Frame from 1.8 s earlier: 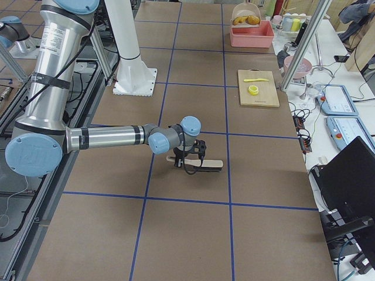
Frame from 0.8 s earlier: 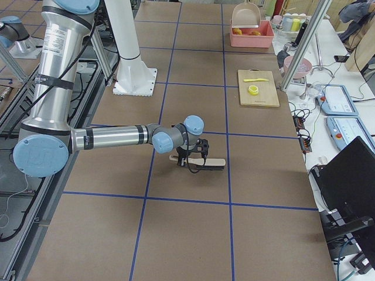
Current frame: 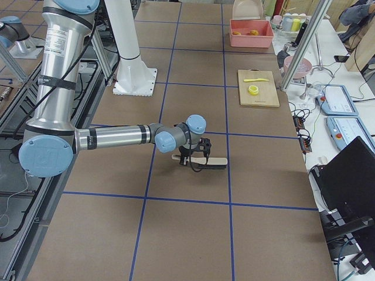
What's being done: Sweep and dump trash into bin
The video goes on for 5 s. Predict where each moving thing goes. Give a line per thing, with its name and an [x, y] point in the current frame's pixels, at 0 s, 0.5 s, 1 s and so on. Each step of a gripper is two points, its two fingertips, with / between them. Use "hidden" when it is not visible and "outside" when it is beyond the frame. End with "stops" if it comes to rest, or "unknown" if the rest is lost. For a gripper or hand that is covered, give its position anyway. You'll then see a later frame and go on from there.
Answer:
beige dustpan: [248, 9] [249, 6] [250, 4] [241, 12] [233, 20] [223, 27] [214, 34] [205, 40] [200, 44] [196, 48] [194, 51]
robot's left gripper: outside outside outside outside [231, 9]/[227, 8] [220, 17]/[216, 16] [212, 26]/[208, 25] [205, 31]/[201, 31] [199, 34]/[195, 34] [196, 39]/[192, 39] [195, 44]/[191, 44]
robot's right gripper: [181, 159]/[181, 164] [183, 158]/[183, 162] [183, 158]/[183, 162] [183, 158]/[183, 162] [183, 157]/[183, 163] [184, 151]/[183, 166] [184, 149]/[183, 164] [190, 150]/[188, 166] [197, 157]/[195, 174] [194, 175]/[191, 194] [190, 180]/[185, 200]

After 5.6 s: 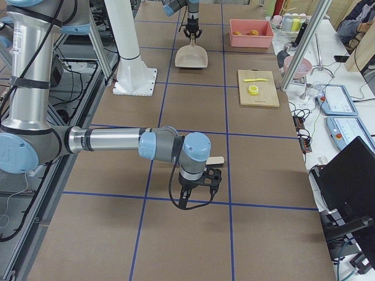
robot's left gripper: [193, 46]/[189, 46] [193, 46]/[189, 46] [193, 47]/[188, 47] [195, 47]/[186, 46] [195, 45]/[184, 44] [201, 33]/[190, 34] [213, 12]/[203, 16] outside outside outside outside/[212, 2]

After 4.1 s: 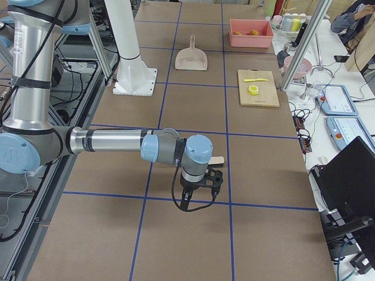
robot's left gripper: outside outside outside/[212, 4] [211, 1]/[210, 5] stops

